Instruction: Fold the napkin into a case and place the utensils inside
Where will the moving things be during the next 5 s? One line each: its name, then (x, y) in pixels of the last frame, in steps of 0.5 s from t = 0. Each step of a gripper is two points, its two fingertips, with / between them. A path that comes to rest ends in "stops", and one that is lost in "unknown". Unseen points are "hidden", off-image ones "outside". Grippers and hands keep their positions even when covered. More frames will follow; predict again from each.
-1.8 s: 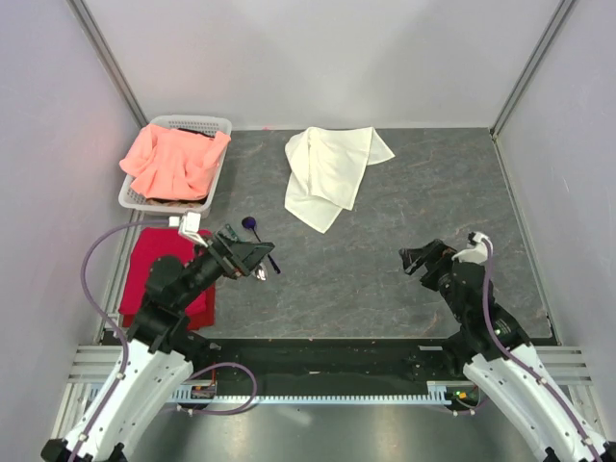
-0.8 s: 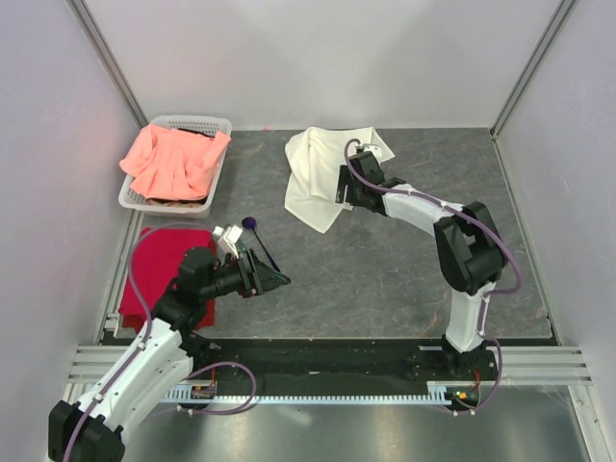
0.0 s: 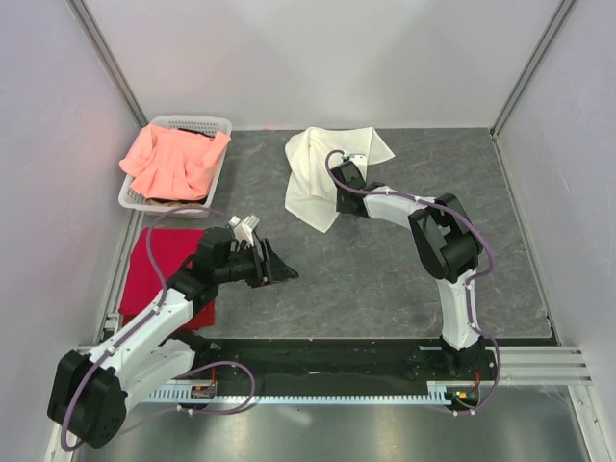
white cloth napkin: (330, 171) (340, 202) (351, 230) (351, 231) (351, 231) (355, 233) (359, 236) (363, 238) stops
robot's left gripper: (287, 277)/(297, 274) (302, 247)/(312, 243) (321, 281)/(328, 281) (316, 305)/(326, 306) (314, 304)/(325, 305) (323, 299)/(341, 306) (343, 291)/(362, 305) (357, 292)/(373, 303) (347, 310)/(365, 324) (363, 310)/(375, 320) (360, 321)/(375, 336)
robot's right gripper: (346, 205)/(355, 205) (351, 225)/(351, 225) (374, 263)/(395, 265) (384, 270)/(397, 274) (379, 271)/(386, 273) (379, 272)/(382, 273) (399, 278)/(399, 278) (392, 269)/(392, 269) (405, 264)/(405, 264) (410, 263)/(410, 263) (411, 265)/(411, 265)

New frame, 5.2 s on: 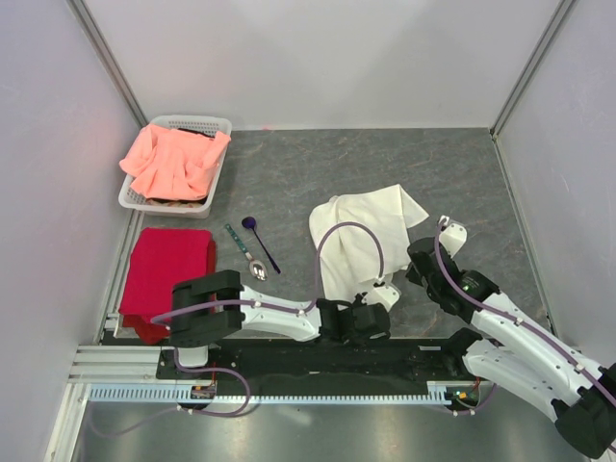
white cloth napkin: (363, 243) (366, 244) (369, 248) (372, 252) (372, 250) (366, 236) (366, 227) (366, 221) (367, 217) stops
robot's left gripper: (363, 321)/(370, 327) (354, 315)/(354, 315) (309, 220)/(309, 220) (249, 153)/(249, 153) (273, 144)/(273, 144) (292, 152)/(292, 152) (302, 138)/(302, 138) (283, 136)/(294, 133) (282, 154)/(293, 151) (310, 254)/(318, 254) (315, 261)/(321, 261)
robot's right gripper: (412, 264)/(412, 264) (422, 262)/(422, 262) (481, 184)/(481, 184) (581, 150)/(581, 150) (458, 160)/(458, 160) (443, 158)/(443, 158) (443, 141)/(443, 141) (441, 140)/(448, 143) (448, 165)/(474, 175) (422, 241)/(435, 247) (429, 250)/(437, 254)

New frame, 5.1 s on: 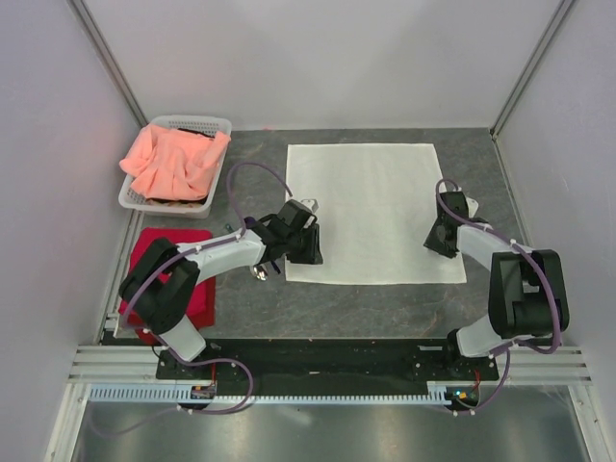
white cloth napkin: (372, 217) (372, 217) (372, 217) (372, 217) (372, 217) (372, 217) (372, 217) (372, 217) (372, 217) (388, 207) (383, 205)
robot's left gripper: (315, 260)/(321, 260) (317, 255)/(326, 256) (322, 258)/(330, 260) (319, 262)/(329, 264) (300, 271)/(309, 271) (282, 281)/(291, 278) (291, 274)/(300, 272) (288, 277)/(298, 276) (294, 275)/(296, 275) (303, 248)/(303, 248) (284, 140)/(284, 140)
robot's right gripper: (432, 248)/(441, 252) (465, 255)/(480, 266) (466, 270)/(474, 278) (467, 274)/(469, 276) (467, 268)/(467, 268) (462, 263)/(462, 263) (455, 261)/(455, 261) (454, 261)/(454, 261) (454, 261)/(454, 261) (455, 243)/(455, 243) (556, 136)/(556, 136)

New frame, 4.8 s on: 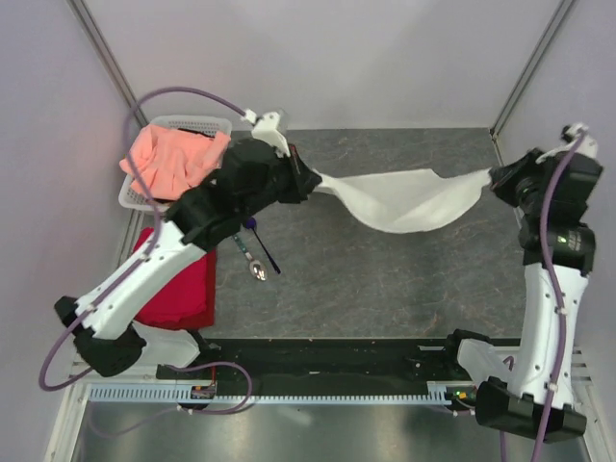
white cloth napkin: (404, 197) (361, 213) (373, 244) (368, 227) (369, 231) (369, 240) (368, 246) stops
robot's left gripper: (320, 178)/(320, 178) (236, 131)/(236, 131) (293, 146)/(293, 146) (311, 158)/(311, 158) (303, 170)/(303, 170) (293, 217)/(293, 217) (287, 250)/(287, 250) (288, 253)/(288, 253) (285, 260)/(285, 260) (290, 275)/(290, 275) (289, 281)/(289, 281)
robot's right gripper: (495, 172)/(495, 172) (575, 138)/(575, 138) (478, 155)/(478, 155) (441, 161)/(441, 161) (460, 173)/(460, 173) (463, 225)/(463, 225) (462, 257)/(462, 257) (465, 253)/(465, 253) (463, 260)/(463, 260) (459, 266)/(459, 266) (460, 267)/(460, 267)

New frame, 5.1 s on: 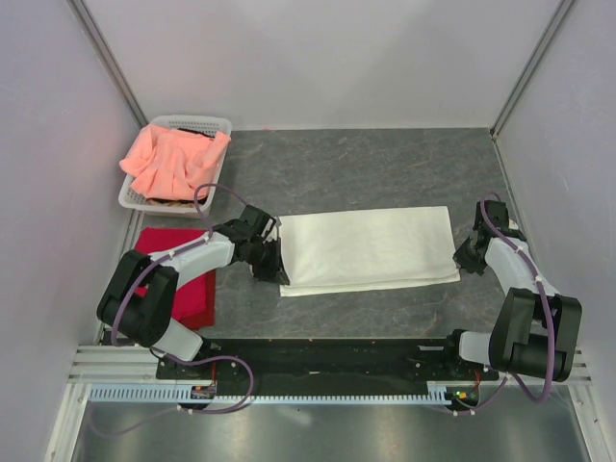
robot's left gripper: (288, 282)/(288, 282) (276, 284)/(292, 280) (293, 272)/(295, 272) (299, 275)/(300, 275) (318, 265)/(320, 265) (321, 253)/(322, 253) (294, 220)/(294, 220) (293, 216)/(293, 216) (295, 211)/(298, 209) (283, 208)/(287, 206) (324, 237)/(325, 237)
robot's right gripper: (461, 267)/(461, 267) (453, 258)/(472, 273) (452, 254)/(459, 259) (456, 263)/(462, 269) (457, 263)/(462, 267) (439, 238)/(448, 242) (437, 200)/(442, 201) (441, 207)/(444, 208) (444, 204)/(457, 208) (430, 198)/(459, 204) (450, 220)/(480, 231)

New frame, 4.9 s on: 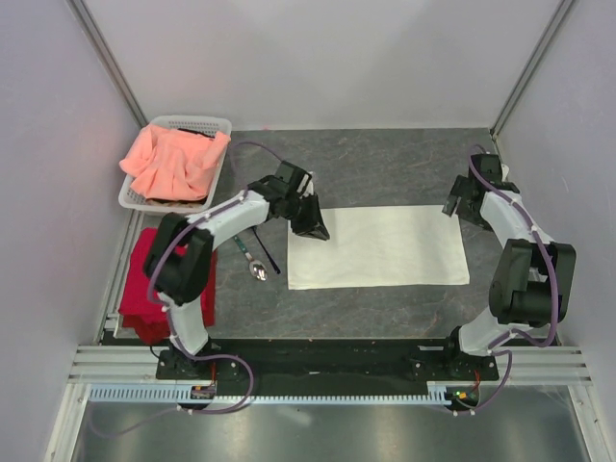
white cloth napkin: (376, 246) (366, 238) (359, 233) (358, 234) (358, 234) (358, 233) (358, 233) (365, 234) (372, 235) stops
robot's left gripper: (326, 236)/(327, 236) (311, 223)/(311, 223) (301, 211)/(301, 211) (302, 212)/(302, 212) (302, 212)/(302, 212) (302, 213)/(302, 213) (301, 215)/(301, 215) (314, 213)/(314, 213) (352, 236)/(352, 236) (369, 249)/(369, 249) (387, 262)/(387, 262)
robot's right gripper: (453, 215)/(483, 227) (447, 225)/(473, 235) (445, 232)/(457, 236) (439, 239)/(448, 242) (439, 237)/(449, 240) (435, 246)/(445, 249) (436, 240)/(436, 240) (449, 241)/(449, 241) (455, 236)/(455, 236) (437, 216)/(437, 216) (428, 217)/(428, 217)

